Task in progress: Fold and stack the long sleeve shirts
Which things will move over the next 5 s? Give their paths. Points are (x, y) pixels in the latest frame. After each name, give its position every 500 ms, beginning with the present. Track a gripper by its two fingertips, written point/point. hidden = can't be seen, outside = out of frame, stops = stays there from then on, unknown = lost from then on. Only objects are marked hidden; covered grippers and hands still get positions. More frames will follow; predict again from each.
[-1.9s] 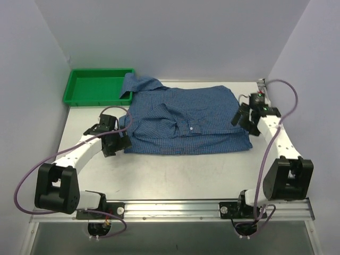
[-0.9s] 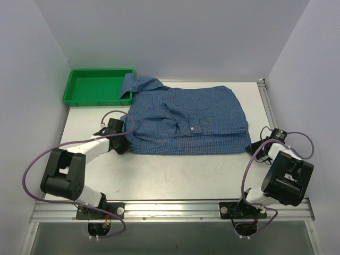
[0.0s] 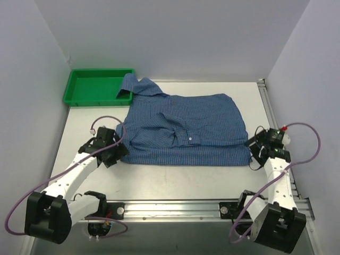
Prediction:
robot's left gripper: (117, 162)/(129, 153) (126, 159)/(136, 154) (125, 161)/(134, 155) (120, 162)/(135, 154) (120, 151)/(136, 147) stops
robot's right gripper: (246, 145)/(253, 154) (217, 138)/(223, 144) (234, 134)/(238, 141) (212, 119)/(221, 122) (189, 135)/(198, 136) (190, 122)/(191, 122) (187, 92)/(188, 92) (181, 86)/(181, 85) (188, 117)/(188, 117) (198, 142)/(207, 138) (207, 155)/(214, 159)

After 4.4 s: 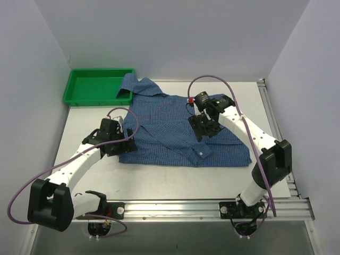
robot's left gripper: (121, 153)/(137, 149) (121, 153)/(137, 149) (129, 151)/(144, 146) (132, 153)/(145, 146) (131, 153)/(145, 145) (131, 154)/(145, 145) (130, 153)/(143, 145) (128, 154)/(141, 145) (127, 155)/(141, 146) (130, 137)/(144, 130) (134, 145)/(144, 139)
robot's right gripper: (198, 140)/(206, 137) (207, 153)/(215, 156) (205, 149)/(210, 153) (206, 148)/(211, 153) (207, 150)/(210, 152) (206, 149)/(208, 150) (210, 144)/(210, 144) (224, 143)/(224, 143) (226, 150)/(229, 152) (204, 135)/(211, 137) (192, 143)/(197, 145)

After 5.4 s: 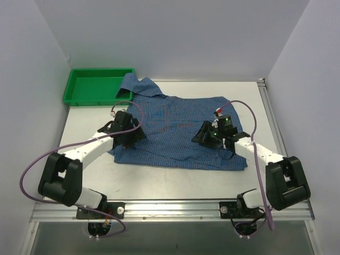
blue checked long sleeve shirt: (181, 130) (181, 130) (181, 130) (180, 131) (179, 131) (178, 132) (177, 132) (177, 132) (176, 147) stops
robot's left gripper: (135, 144)/(147, 137) (141, 143)/(152, 137) (136, 146)/(146, 138) (126, 151)/(138, 143) (131, 145)/(141, 138) (120, 146)/(131, 137) (127, 142)/(144, 137) (130, 152)/(147, 149) (128, 172)/(144, 166) (138, 158)/(146, 154) (141, 164)/(144, 162)
robot's right gripper: (192, 141)/(198, 143) (189, 152)/(194, 155) (213, 156)/(218, 160) (217, 146)/(222, 149) (216, 143)/(221, 146) (224, 145)/(229, 149) (190, 143)/(202, 142) (183, 159)/(195, 156) (191, 181)/(203, 177) (170, 155)/(177, 155) (168, 157)/(171, 157)

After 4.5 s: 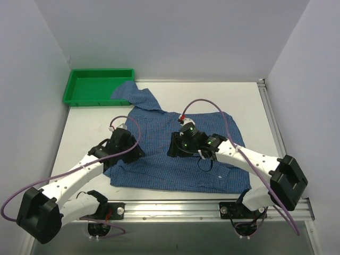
blue checked long sleeve shirt: (176, 149) (176, 149) (176, 149) (176, 149) (175, 153) stops
robot's left gripper: (139, 158)/(145, 154) (141, 164)/(144, 162) (128, 154)/(142, 146) (125, 145)/(140, 139) (119, 161)/(133, 153) (115, 125)/(130, 120) (119, 125)/(131, 122) (122, 124)/(129, 123) (124, 123)/(127, 122) (126, 122)/(126, 122) (124, 117)/(124, 117)
robot's right gripper: (168, 154)/(174, 154) (169, 156)/(172, 157) (192, 139)/(201, 140) (204, 140)/(215, 142) (206, 154)/(217, 156) (224, 124)/(234, 129) (223, 123)/(233, 127) (222, 115)/(232, 118) (217, 116)/(222, 118) (219, 117)/(219, 117) (224, 112)/(224, 112)

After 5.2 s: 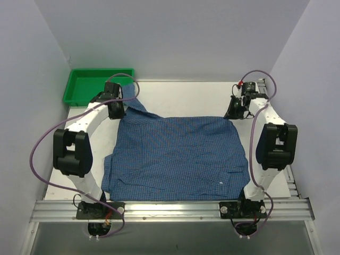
blue checked long sleeve shirt: (174, 155) (173, 159) (173, 163) (173, 164) (173, 164) (173, 164) (173, 164) (173, 164) (173, 165) (174, 166) (176, 169)
robot's left gripper: (122, 117)/(122, 117) (118, 128)/(118, 128) (117, 142)/(117, 142) (117, 152)/(118, 152) (111, 150)/(125, 145) (118, 148)/(131, 142) (115, 143)/(131, 135) (116, 114)/(128, 104) (126, 103)/(127, 103) (142, 99)/(143, 99) (175, 160)/(181, 160)
robot's right gripper: (225, 117)/(225, 117) (228, 126)/(228, 126) (232, 138)/(232, 138) (230, 147)/(232, 148) (227, 139)/(233, 142) (216, 141)/(222, 143) (216, 147)/(223, 149) (210, 142)/(224, 145) (209, 145)/(223, 148) (209, 144)/(224, 146) (213, 145)/(227, 147)

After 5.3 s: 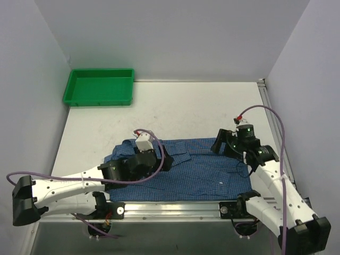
robot's left gripper: (157, 158)/(173, 158) (121, 139)/(135, 132) (107, 145)/(121, 137) (106, 146)/(121, 138) (106, 146)/(120, 138) (105, 146)/(119, 137) (107, 146)/(121, 138) (125, 147)/(134, 143) (124, 148)/(132, 142) (120, 143)/(128, 138) (108, 141)/(121, 133)
robot's right gripper: (211, 149)/(225, 151) (203, 144)/(214, 145) (178, 142)/(188, 140) (177, 147)/(181, 146) (177, 146)/(177, 146) (181, 168)/(181, 168) (205, 185)/(205, 185) (198, 198)/(198, 198) (169, 206)/(169, 206) (155, 212)/(155, 212) (154, 165)/(155, 165)

